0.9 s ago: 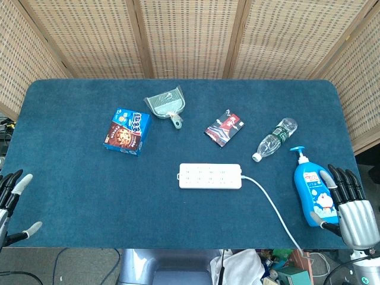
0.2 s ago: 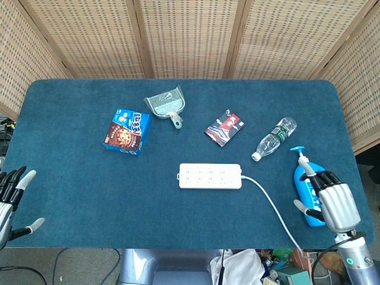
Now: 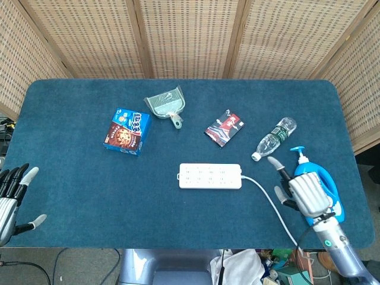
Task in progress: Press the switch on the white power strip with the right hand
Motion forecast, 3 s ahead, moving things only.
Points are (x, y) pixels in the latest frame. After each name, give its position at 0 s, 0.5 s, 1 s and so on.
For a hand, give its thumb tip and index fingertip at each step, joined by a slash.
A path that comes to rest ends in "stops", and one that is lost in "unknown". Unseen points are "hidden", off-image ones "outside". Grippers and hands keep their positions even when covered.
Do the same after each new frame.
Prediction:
right robot hand: (276, 188)/(269, 158) (246, 183)/(233, 170) (242, 186)/(230, 174) (243, 185)/(231, 174) (242, 186)/(231, 175) (241, 182)/(230, 170) (265, 177)/(257, 154)

